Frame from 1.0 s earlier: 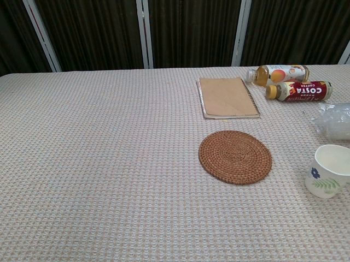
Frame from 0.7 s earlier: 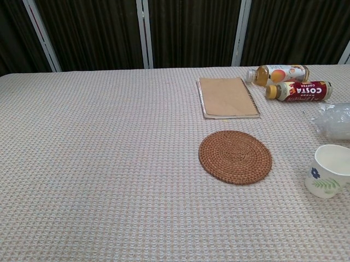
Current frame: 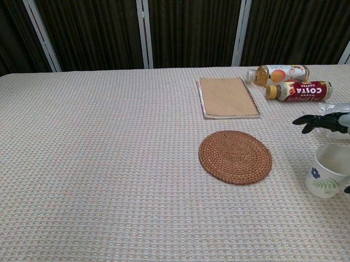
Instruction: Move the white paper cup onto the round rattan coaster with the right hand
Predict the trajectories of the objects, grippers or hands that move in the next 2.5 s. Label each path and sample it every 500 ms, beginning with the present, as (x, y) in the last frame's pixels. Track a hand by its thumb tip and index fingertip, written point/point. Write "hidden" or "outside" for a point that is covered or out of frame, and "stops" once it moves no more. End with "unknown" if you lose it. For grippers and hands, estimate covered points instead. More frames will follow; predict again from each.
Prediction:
white paper cup: (330, 171) (329, 168) (323, 162) (274, 132) (239, 134) (240, 134)
right robot hand: (345, 191)/(293, 123) (335, 182)/(299, 144) (326, 170)/(297, 140) (275, 141)/(249, 114) (242, 146)/(215, 115) (249, 156)/(208, 101)

